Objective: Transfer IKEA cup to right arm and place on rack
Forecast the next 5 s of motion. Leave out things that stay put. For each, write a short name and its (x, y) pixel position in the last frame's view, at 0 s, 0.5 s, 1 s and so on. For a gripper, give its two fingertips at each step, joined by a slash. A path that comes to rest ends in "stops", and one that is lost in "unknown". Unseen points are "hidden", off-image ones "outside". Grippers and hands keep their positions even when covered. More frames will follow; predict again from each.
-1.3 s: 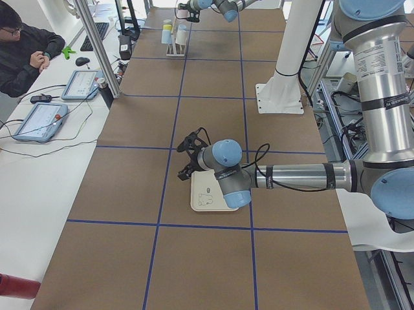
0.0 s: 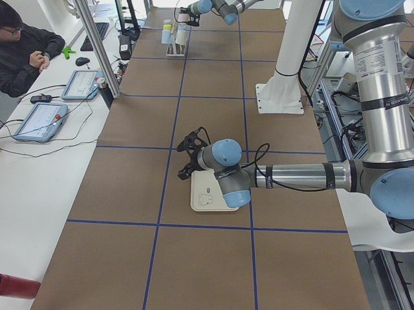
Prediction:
robot's left gripper: (181, 172)/(194, 157) (181, 172)/(195, 157) (181, 172)/(195, 157) (181, 172)/(195, 157) (181, 173)/(195, 158) (181, 174)/(195, 159) (181, 175)/(195, 160) (182, 178)/(196, 162) (179, 184)/(193, 168) (177, 211)/(185, 190) (196, 239)/(205, 217)
robot's right gripper: (189, 14)/(181, 13) (190, 16)/(182, 14) (190, 19)/(182, 18) (191, 21)/(180, 20) (189, 19)/(177, 17) (189, 14)/(177, 9) (191, 15)/(180, 8) (197, 7)/outside (206, 1)/outside (211, 3)/outside (215, 6)/(216, 1)

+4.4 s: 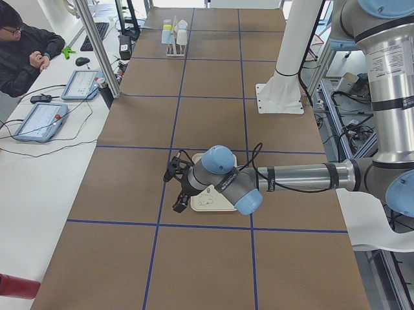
robot's left gripper: (176, 207)/(184, 187) (193, 235)/(202, 213) (206, 249)/(214, 225) (207, 230)/(214, 207) (206, 227)/(213, 203) (203, 230)/(211, 206) stops
robot's right gripper: (210, 3)/outside (215, 5)/(216, 1) stops

